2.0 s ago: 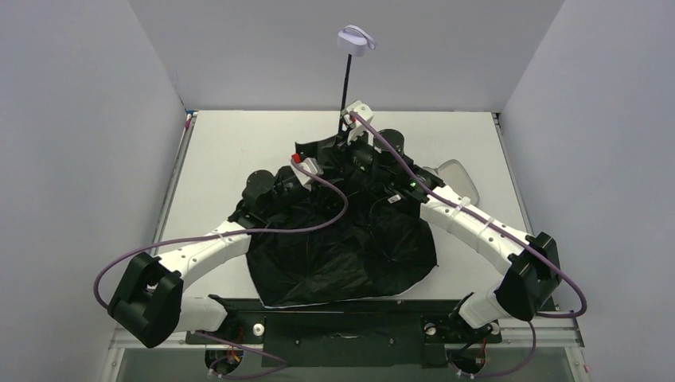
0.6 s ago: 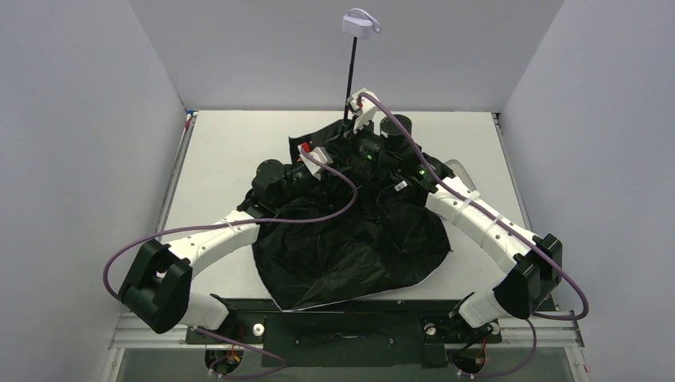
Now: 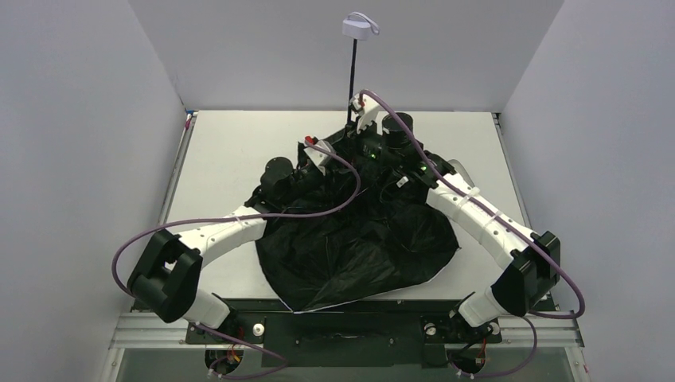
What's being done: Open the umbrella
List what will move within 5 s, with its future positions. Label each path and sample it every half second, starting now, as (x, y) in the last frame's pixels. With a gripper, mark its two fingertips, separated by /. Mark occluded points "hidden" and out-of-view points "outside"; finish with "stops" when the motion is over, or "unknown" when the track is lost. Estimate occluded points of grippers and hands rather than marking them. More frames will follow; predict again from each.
lavender umbrella with black lining: (353, 213) (343, 220) (334, 227) (328, 233) (328, 222) (334, 222) (337, 220) (339, 216) stops
robot's left gripper: (346, 164)/(354, 173) (350, 175)/(357, 181) (340, 183)/(342, 185) (333, 195)/(335, 197) (332, 184)/(339, 191) (333, 169)/(339, 176) (333, 182)/(336, 186) (332, 181)/(337, 184) (335, 183)/(339, 185) (338, 181)/(344, 185) (328, 172)/(342, 181)
robot's right gripper: (333, 144)/(335, 142) (335, 153)/(338, 152) (322, 161)/(325, 159) (337, 124)/(343, 119) (333, 110)/(335, 108) (326, 119)/(328, 117) (327, 117)/(328, 115) (326, 107)/(328, 105) (332, 106)/(334, 105) (335, 106)/(337, 104) (337, 113)/(339, 111)

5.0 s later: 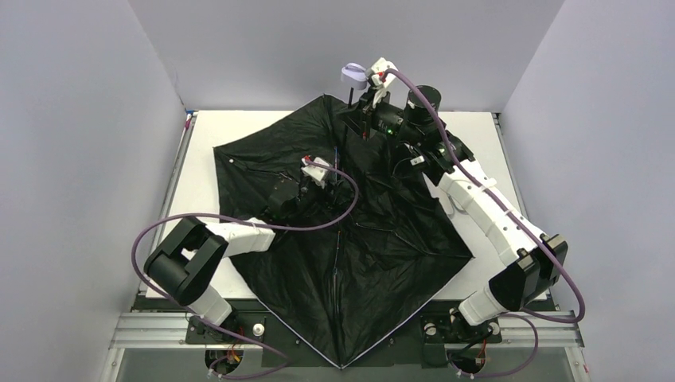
lavender umbrella with black lining: (341, 215) (342, 216) (346, 218) (351, 215) (354, 212) (352, 212) (349, 214) (346, 214) (338, 197) (311, 146) (273, 103)
robot's left gripper: (329, 170)/(342, 180) (335, 181)/(341, 186) (341, 194)/(345, 196) (346, 199)/(352, 202) (352, 197)/(359, 198) (339, 198)/(347, 201) (342, 183)/(354, 193) (344, 193)/(348, 197) (342, 189)/(344, 191) (319, 126)/(322, 129) (297, 97)/(300, 101)
robot's right gripper: (337, 113)/(339, 111) (337, 114)/(338, 112) (335, 117)/(337, 115) (338, 121)/(339, 119) (342, 125)/(344, 123) (345, 130)/(347, 127) (347, 133)/(348, 131) (348, 133)/(350, 130) (350, 138)/(359, 126) (382, 176)/(403, 155) (406, 138)/(430, 123)

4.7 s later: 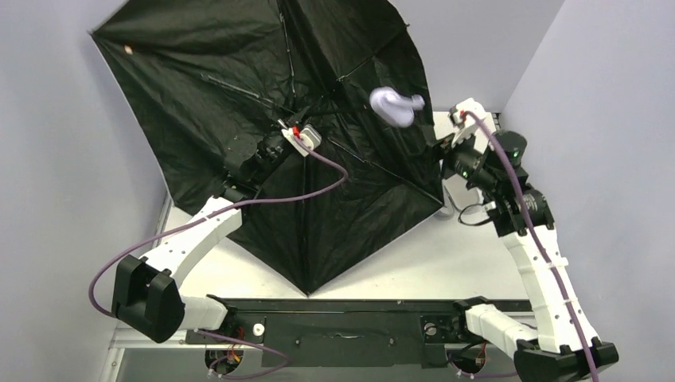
lavender umbrella with black lining: (290, 114) (259, 93) (272, 76) (272, 68) (270, 64) (270, 63) (271, 65) (268, 63) (262, 59) (250, 54) (239, 48)
robot's left gripper: (307, 109)/(310, 112) (295, 94)/(297, 97) (299, 75)/(299, 77) (294, 66)/(294, 68) (286, 59)/(286, 61) (284, 54)/(284, 56) (285, 44)/(285, 46) (285, 36)/(285, 38) (284, 39)/(284, 42) (261, 43)/(263, 56) (262, 80)/(268, 105)
robot's right gripper: (408, 156)/(432, 142) (403, 146)/(423, 127) (370, 184)/(383, 161) (374, 209)/(377, 204) (376, 215)/(376, 214) (373, 206)/(374, 204) (373, 195)/(374, 193) (375, 188)/(377, 186) (376, 185)/(378, 183) (368, 203)/(369, 201) (338, 195)/(339, 194)

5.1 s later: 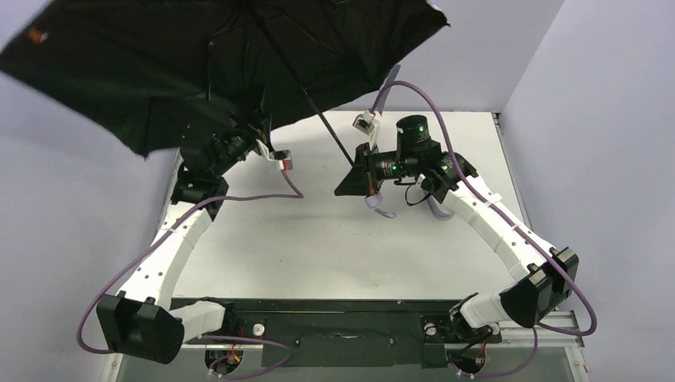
lavender umbrella with black lining: (237, 47) (224, 36) (215, 38) (209, 48) (214, 61) (285, 92) (295, 112) (300, 133) (303, 147) stops
robot's left gripper: (264, 85)/(271, 111) (248, 94)/(278, 117) (249, 97)/(271, 95) (255, 82)/(266, 75) (272, 92)/(273, 91) (309, 134)/(310, 133) (332, 138)/(333, 138) (326, 161)/(334, 161) (308, 180)/(327, 183) (265, 198)/(290, 214) (218, 204)/(248, 223)
robot's right gripper: (335, 192)/(336, 191) (318, 183)/(318, 182) (299, 193)/(299, 192) (294, 198)/(295, 197) (307, 202)/(315, 185) (367, 245)/(377, 215) (382, 247)/(392, 216) (387, 252)/(394, 222) (387, 253)/(394, 223) (386, 248)/(398, 217) (411, 237)/(432, 209)

